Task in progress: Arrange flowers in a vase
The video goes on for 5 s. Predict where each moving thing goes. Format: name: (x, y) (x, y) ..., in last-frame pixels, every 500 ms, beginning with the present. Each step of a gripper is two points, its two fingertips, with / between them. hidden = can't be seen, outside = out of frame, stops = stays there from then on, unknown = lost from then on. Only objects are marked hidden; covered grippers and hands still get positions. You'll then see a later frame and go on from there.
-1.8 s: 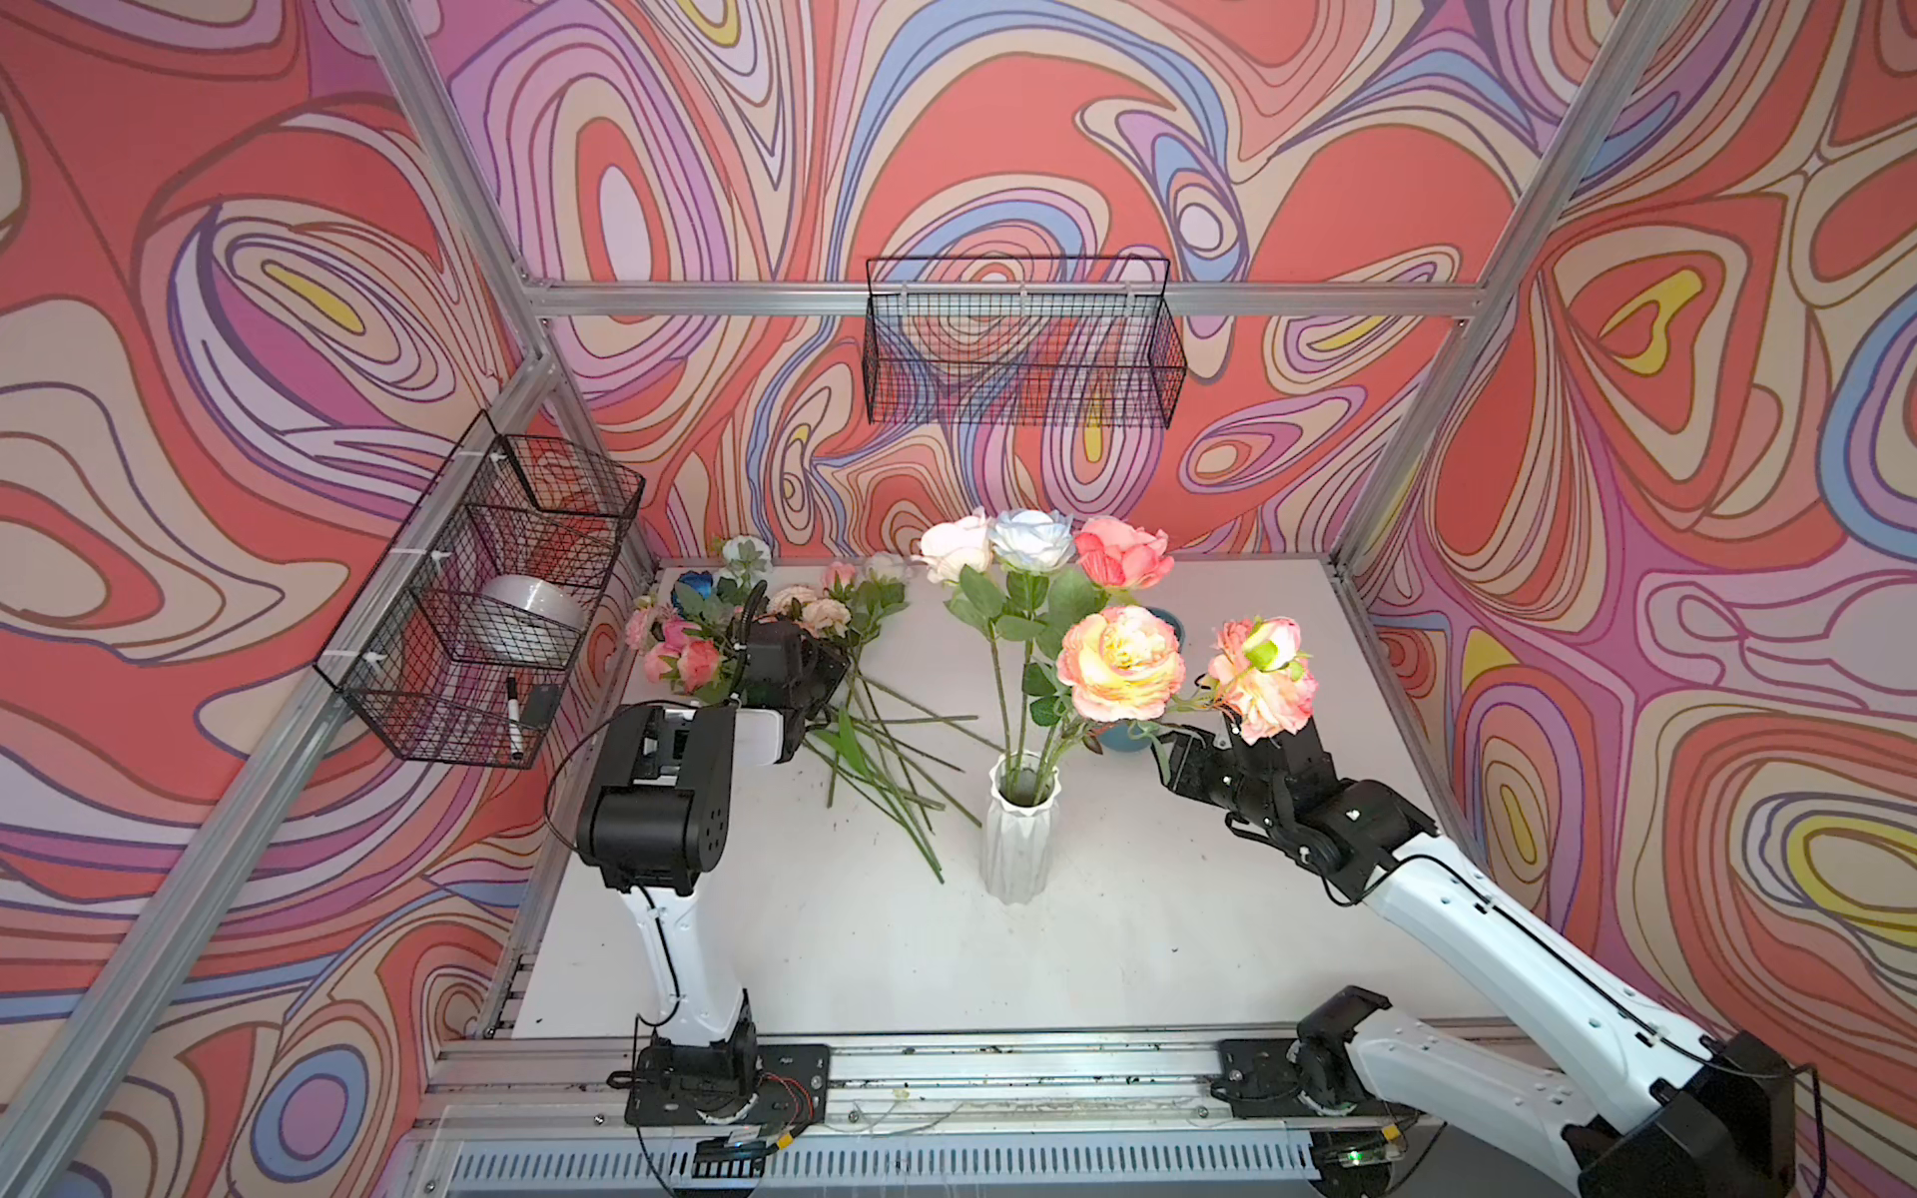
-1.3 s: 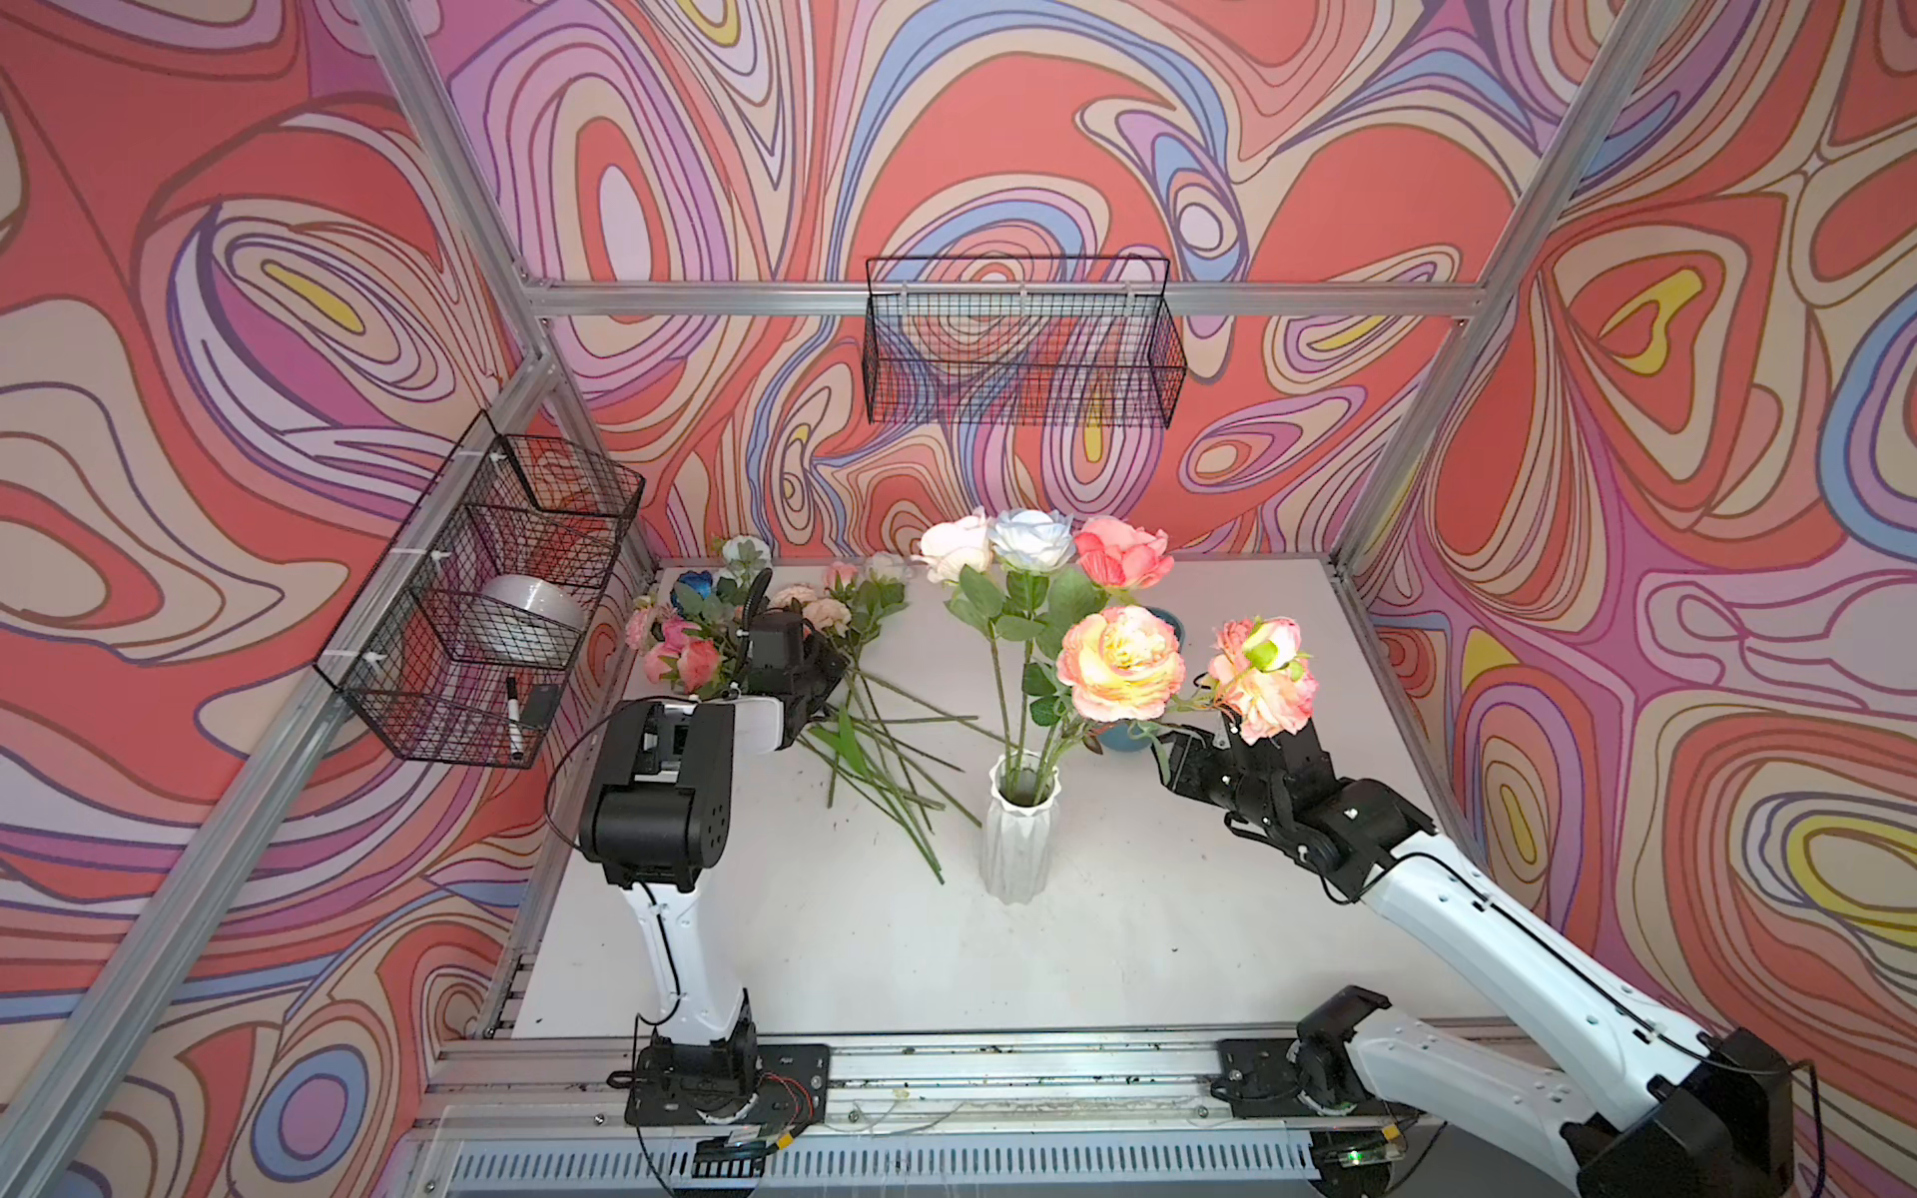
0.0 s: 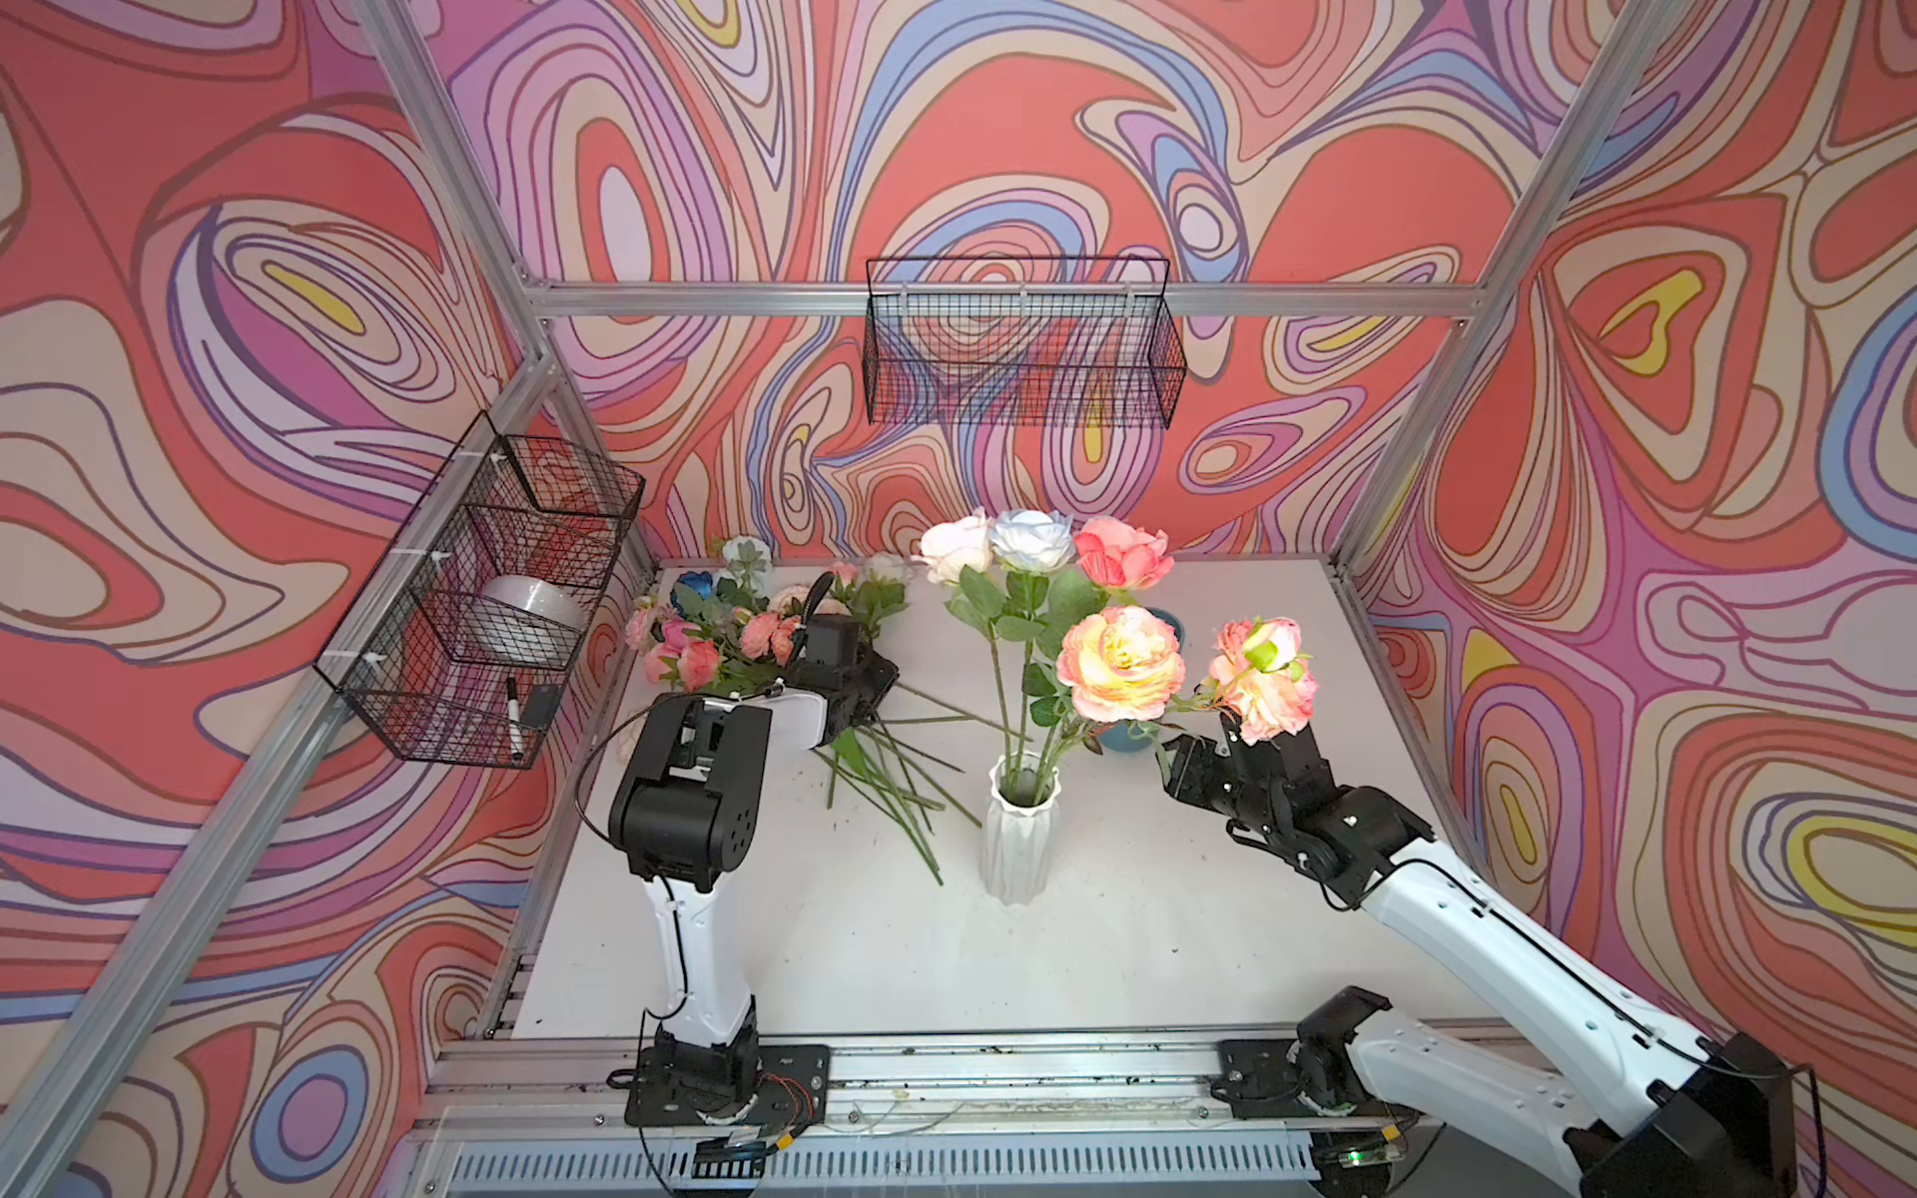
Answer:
coral peony spray: (803, 659) (800, 641) (725, 530) (633, 504) (689, 481) (846, 462) (964, 559) (993, 625) stops
white rose: (973, 605) (973, 605) (973, 605) (973, 605) (974, 605) (976, 605) (1008, 600) stops
robot's left gripper: (883, 679)/(893, 663) (884, 659)/(886, 657) (821, 569)/(824, 567) (756, 615)/(760, 615) (847, 583)/(850, 585) (939, 579)/(943, 581) (979, 634)/(1027, 665) (837, 684)/(901, 702) (821, 732)/(856, 710) (833, 679)/(858, 662) (835, 660)/(858, 642)

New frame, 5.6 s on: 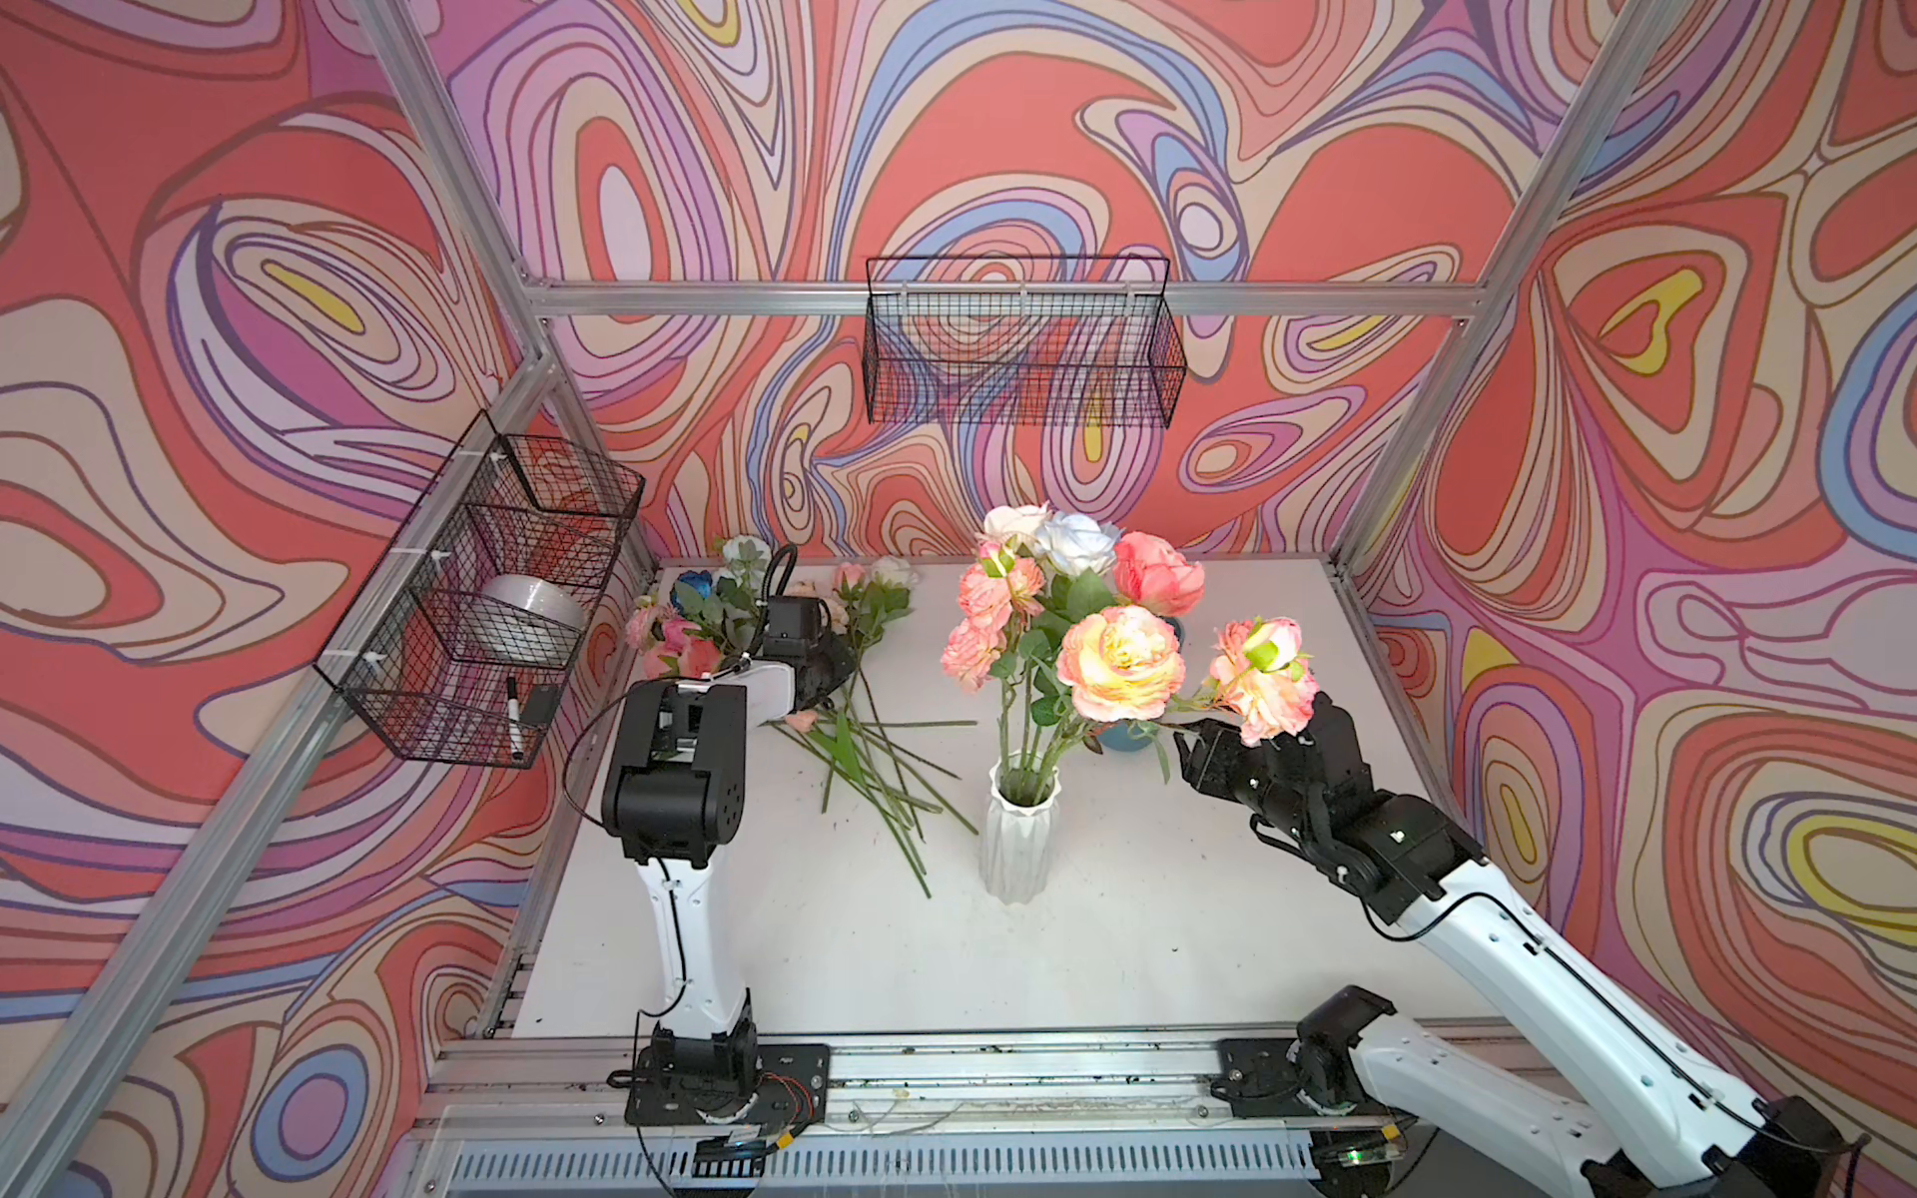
cream peony spray: (824, 650) (758, 545) (737, 440) (868, 393) (963, 411) (1004, 525) (1012, 548) stops
pale blue rose: (872, 623) (872, 623) (872, 623) hidden hidden (872, 623) (872, 623) (872, 623) (872, 623) (872, 623) (842, 558)
orange peony spray: (1153, 683) (1153, 683) (1153, 683) (1153, 683) (1155, 680) (1161, 672) (1165, 657) (1192, 639) (1186, 616) (1171, 592) (1168, 587)
robot's left gripper: (838, 665)/(840, 663) (789, 573)/(792, 571) (800, 532)/(804, 532) (951, 471)/(956, 473) (997, 535)/(1021, 550) (882, 604)/(934, 638) (820, 667)/(881, 664) (818, 711)/(851, 685) (842, 655)/(869, 645) (844, 689)/(865, 686) (852, 688)/(855, 688)

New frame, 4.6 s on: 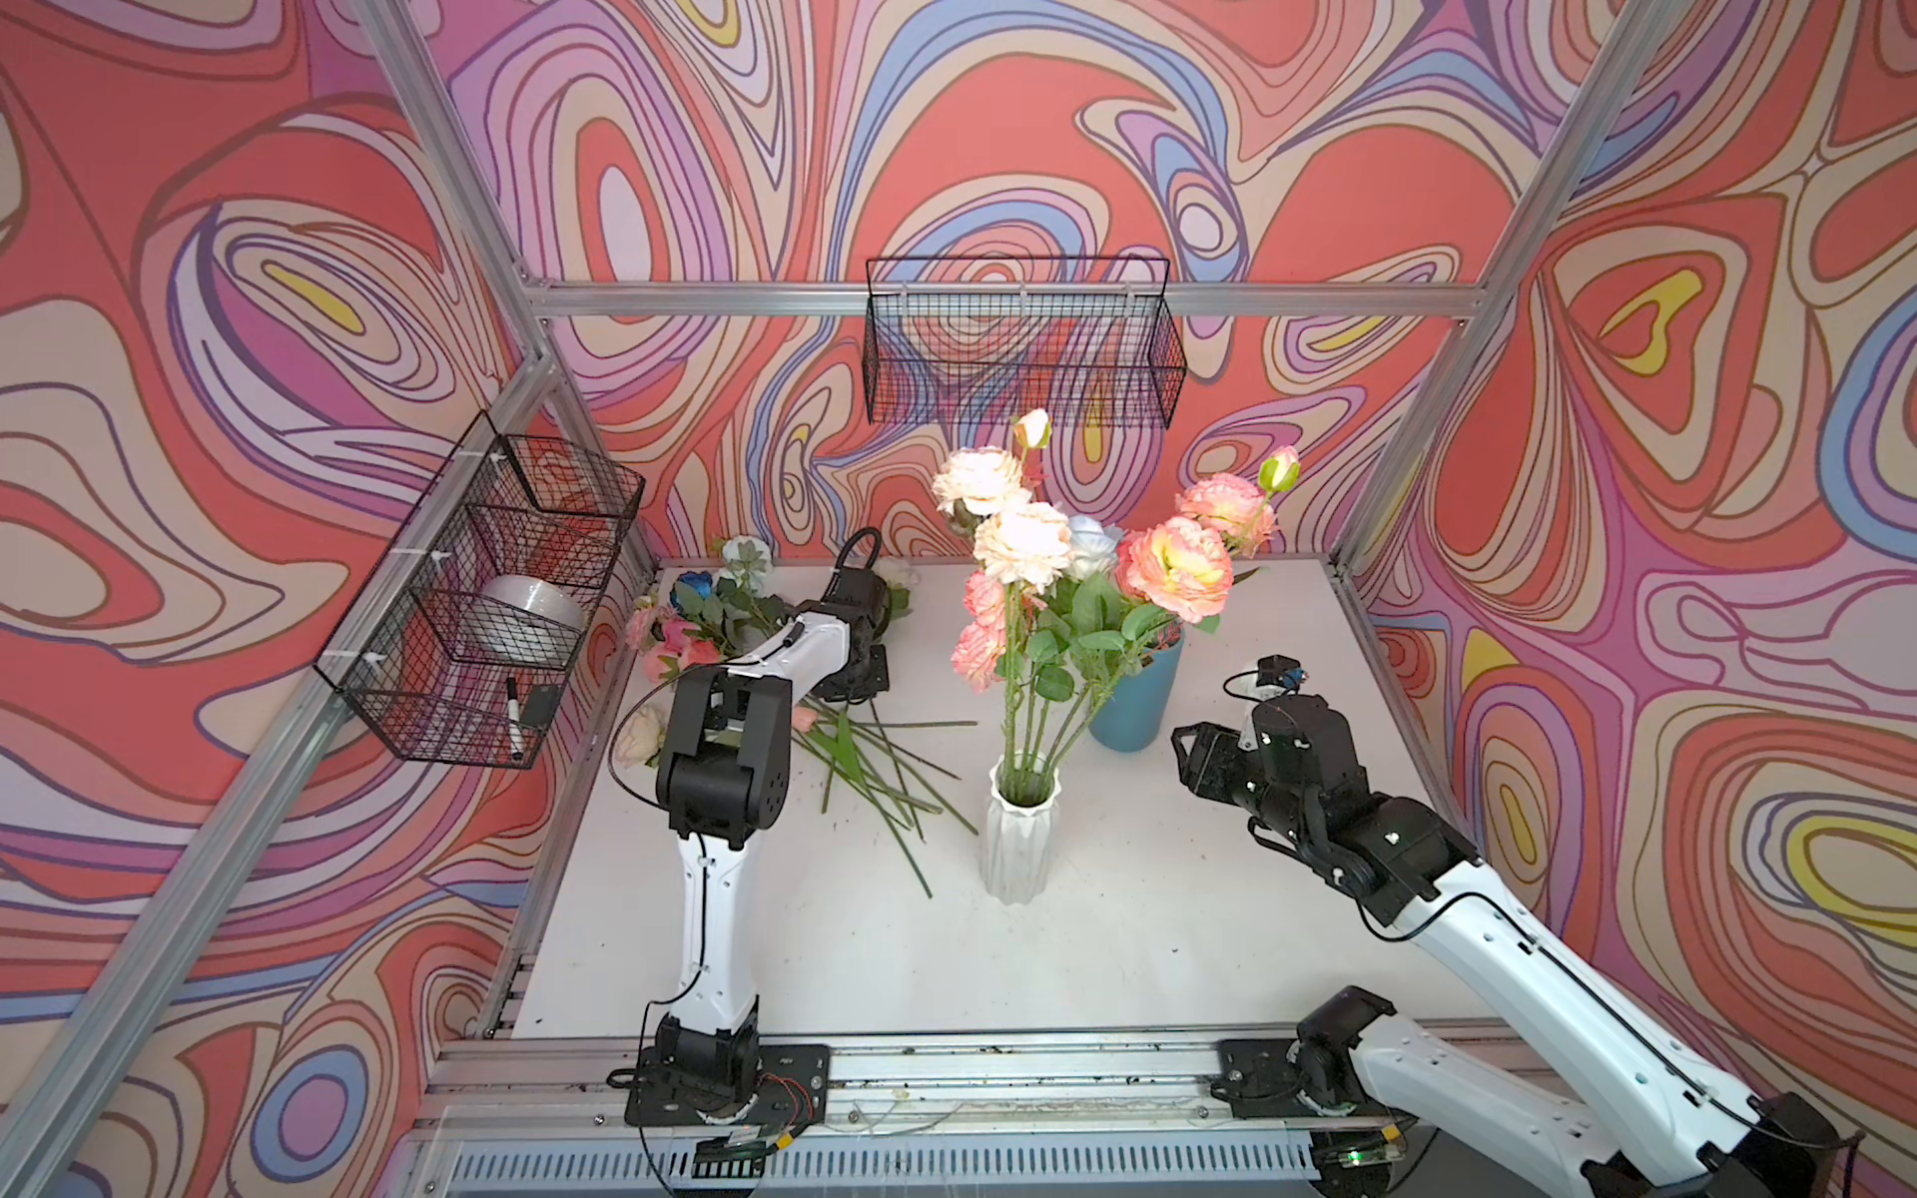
pale blue rose: (872, 623) (833, 536) (775, 440) (701, 412) (739, 449) (872, 480) (1005, 511) (1079, 552) (1066, 607) (1053, 662) (1045, 695)
pale pink tulip: (857, 776) (845, 800) (829, 827) (815, 839) stops
deep pink rose: (746, 692) (743, 716) (743, 741) stops
robot's left gripper: (847, 689)/(862, 687) (847, 695)/(850, 695) (790, 548)/(794, 547) (750, 555)/(753, 554) (886, 632)/(889, 633) (1018, 646)/(1021, 648) (1050, 639)/(1053, 641) (999, 700)/(1048, 731) (887, 730)/(949, 751) (805, 782)/(848, 759) (792, 880)/(831, 841)

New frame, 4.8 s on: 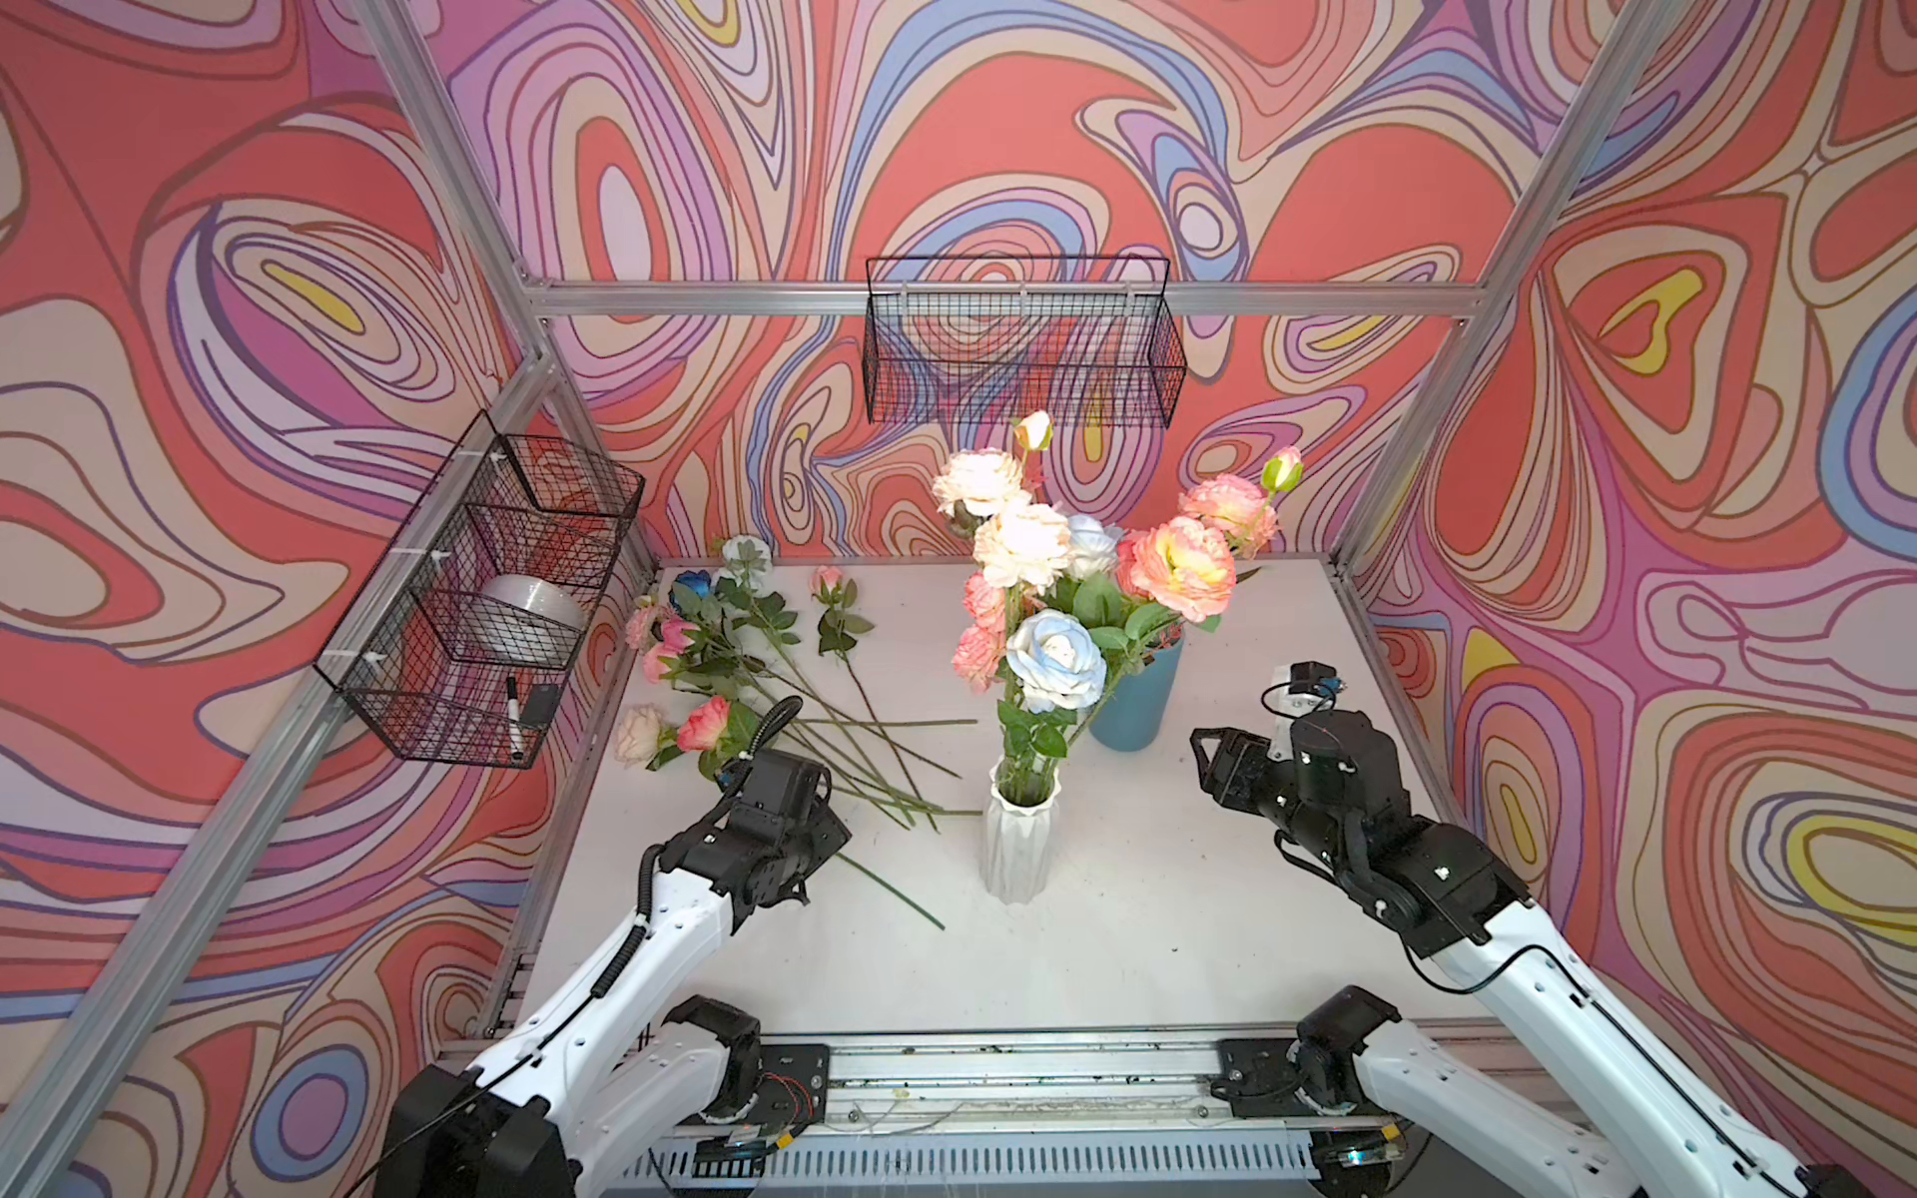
pale pink tulip: (815, 839) (807, 806) (799, 773) (791, 740) (844, 654) (897, 568) (890, 599) (926, 611) (944, 713) (968, 734) (995, 752)
robot's left gripper: (793, 857)/(832, 822) (795, 870)/(836, 829) (819, 836)/(820, 835) (796, 745)/(798, 744) (879, 600)/(881, 600) (936, 567)/(938, 568) (914, 625)/(916, 625) (948, 636)/(950, 637) (959, 731)/(977, 739) (900, 718)/(952, 739) (795, 730)/(861, 737)
robot's right gripper: (1194, 734)/(1236, 745) (1201, 745)/(1243, 756) (1206, 752)/(1249, 763) (1205, 751)/(1248, 761) (1195, 731)/(1237, 742) (1198, 724)/(1241, 734) (1200, 723)/(1242, 734) (1200, 723)/(1242, 734) (1197, 729)/(1239, 740) (1173, 739)/(1231, 752) (1110, 810)/(1161, 803)

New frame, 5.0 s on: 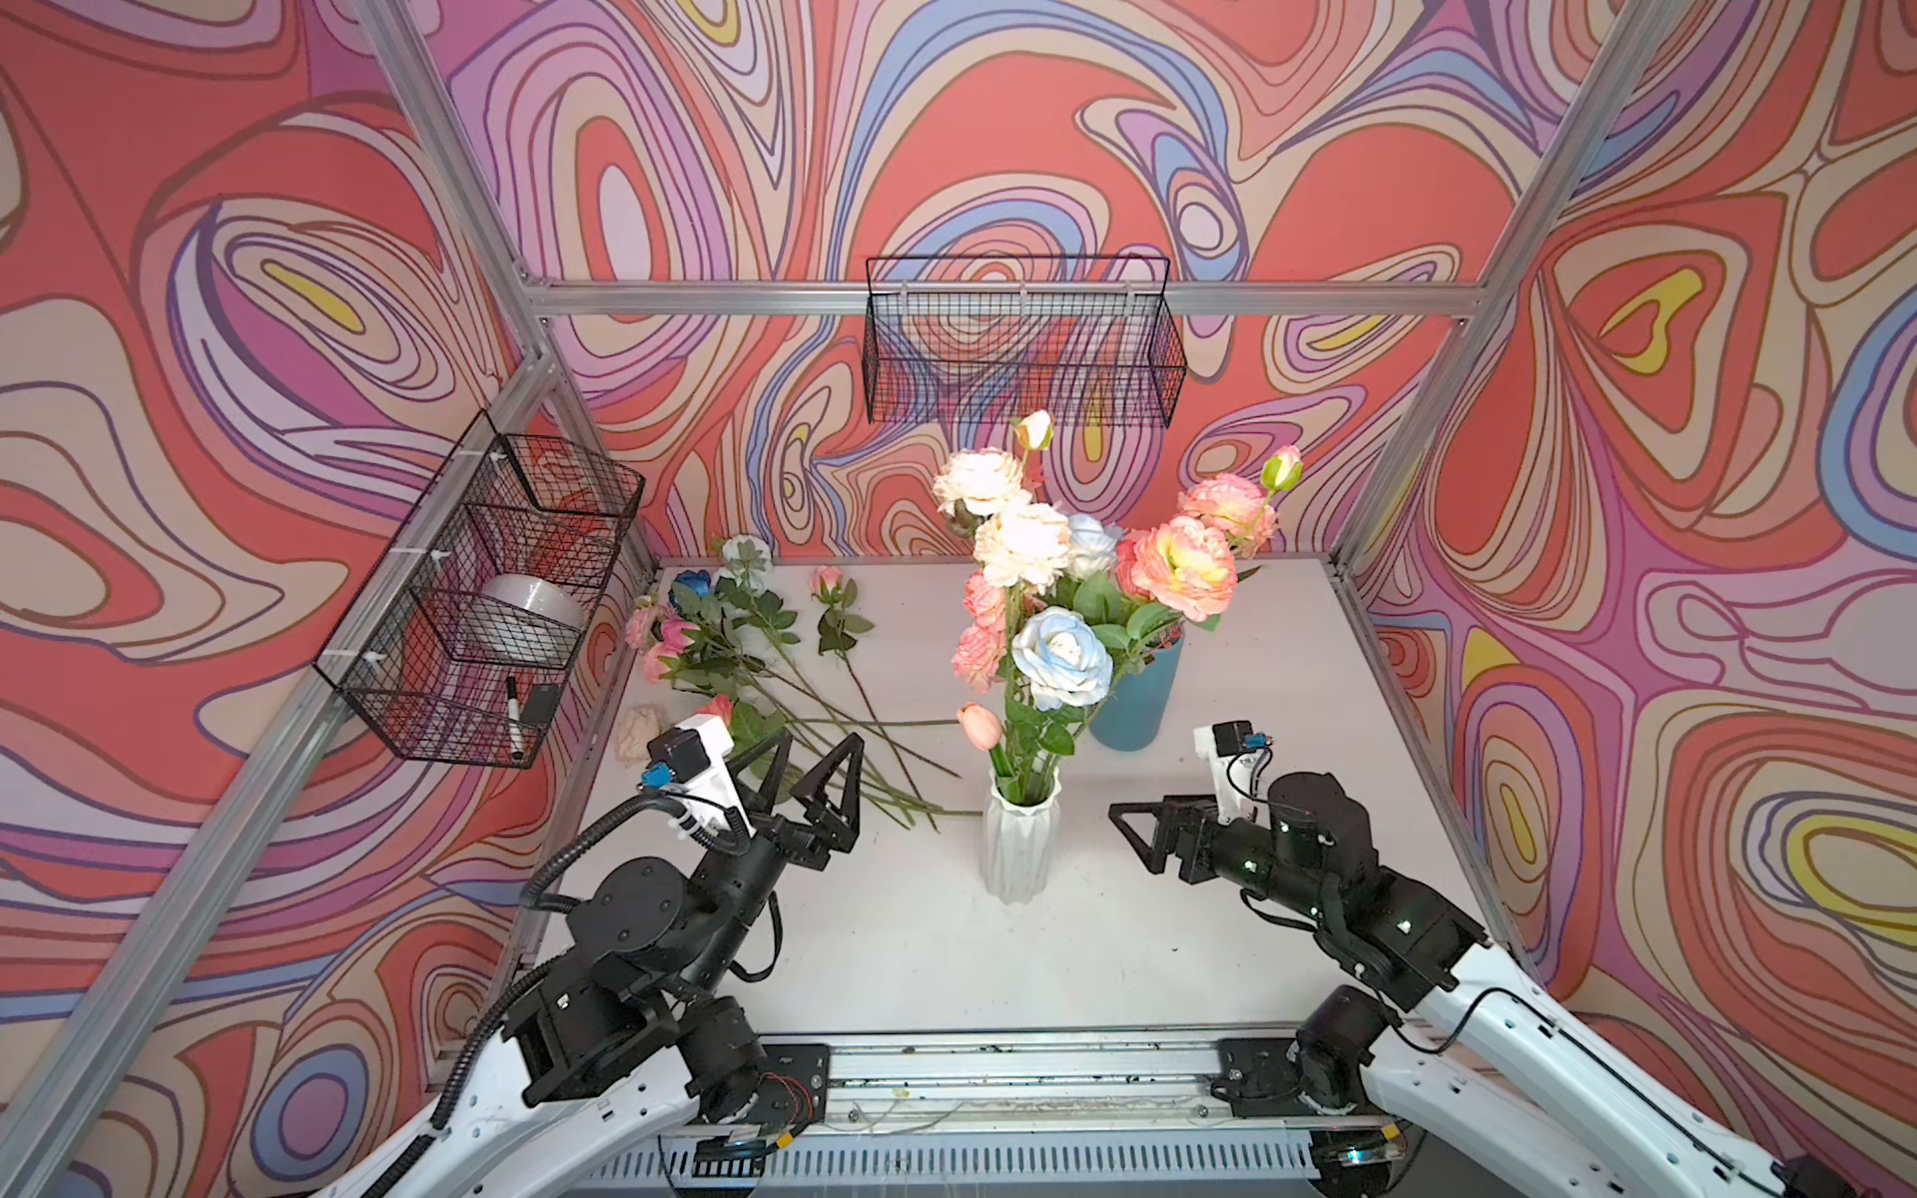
coral peony spray: (995, 650) (995, 650) (997, 645) (1000, 641) (1000, 641) (998, 641) (1012, 630) (1010, 623) (1011, 594) (1023, 550) (1018, 493)
cream peony spray: (1012, 548) (1012, 548) (1022, 541) (1033, 539) (1033, 539) (1029, 537) (1052, 523) (1049, 515) (1045, 485) (1054, 440) (1052, 382)
pale blue rose: (1051, 692) (1051, 692) (1051, 689) (1048, 689) (1048, 689) (1044, 689) (1065, 668) (1067, 662) (1058, 635) (1056, 590) (1045, 532)
pale pink tulip: (995, 752) (995, 752) (992, 745) (991, 740) (991, 740) (989, 740) (1000, 730) (999, 725) (1001, 691) (1011, 640) (1004, 581)
orange peony spray: (1168, 587) (1168, 587) (1178, 592) (1186, 599) (1186, 599) (1176, 591) (1195, 583) (1195, 571) (1189, 541) (1193, 503) (1187, 452)
pale blue rose: (1075, 593) (1075, 593) (1082, 591) (1090, 590) (1090, 590) (1084, 588) (1102, 580) (1099, 573) (1097, 542) (1107, 497) (1104, 443)
salmon pink rose: (1129, 608) (1129, 608) (1134, 608) (1141, 611) (1141, 611) (1135, 607) (1155, 599) (1151, 592) (1147, 562) (1156, 520) (1151, 467)
deep pink rose: (755, 746) (755, 746) (755, 746) (755, 746) (755, 746) (755, 746) (755, 746) (755, 746) (764, 755) (779, 770) (792, 774)
white ribbed vase: (1018, 833) (1018, 833) (1014, 833) (1012, 833) (1012, 833) (1010, 833) (1011, 831) (1011, 830) (1018, 795) (1031, 743) (1025, 683)
robot's left gripper: (795, 730)/(861, 737) (809, 762)/(881, 756) (820, 767)/(891, 760) (865, 775)/(936, 772) (858, 775)/(926, 764) (891, 771)/(952, 766) (945, 768)/(995, 771) (931, 766)/(981, 767) (881, 772)/(936, 766) stops
robot's right gripper: (1110, 810)/(1161, 803) (1027, 849)/(1079, 807) (1004, 815)/(1063, 771) (994, 808)/(1054, 765) (994, 808)/(1053, 764) (984, 808)/(1045, 764) (984, 796)/(1035, 759) (985, 783)/(1031, 750) (987, 772)/(1037, 739) (993, 708)/(1044, 680) (995, 635)/(1047, 611)

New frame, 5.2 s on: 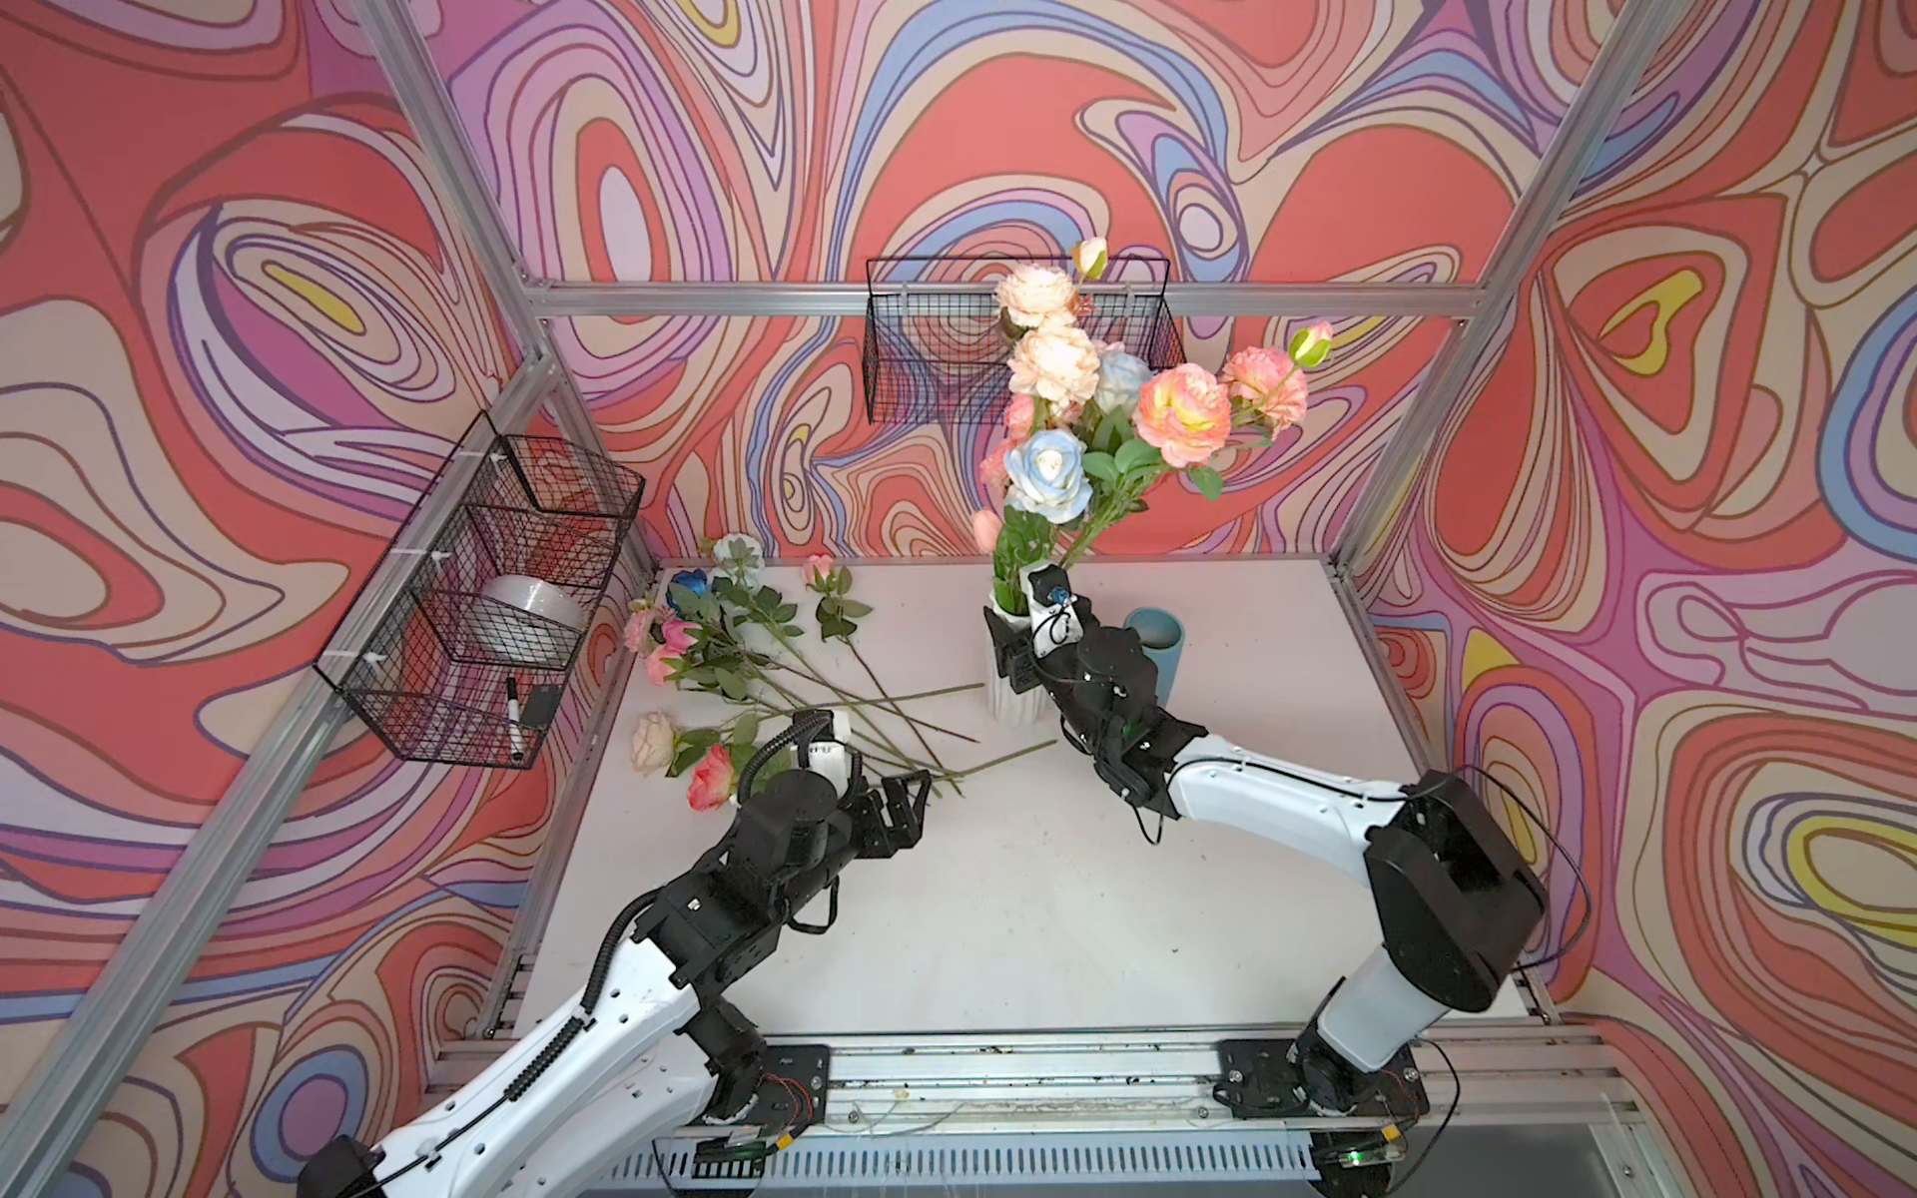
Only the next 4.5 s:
coral peony spray: (1012, 470) (1021, 446) (1029, 434) stops
pale blue rose: (1039, 509) (1037, 480) stops
pale pink tulip: (997, 560) (1004, 531) stops
white ribbed vase: (1018, 662) (1022, 633) stops
teal vase: (1135, 680) (1135, 680) (1135, 680) (1135, 680) (1135, 680) (1135, 680) (1135, 680) (1135, 680) (1135, 680) (1079, 735)
robot's right gripper: (987, 608)/(1038, 586) (998, 570)/(1045, 556) (995, 564)/(1041, 551) (989, 541)/(1055, 525) (1002, 563)/(1068, 549) (996, 600)/(1063, 582) (1090, 630)/(1163, 637) (1163, 603)/(1207, 621) (1190, 652)/(1197, 654) (1167, 708)/(1171, 708)

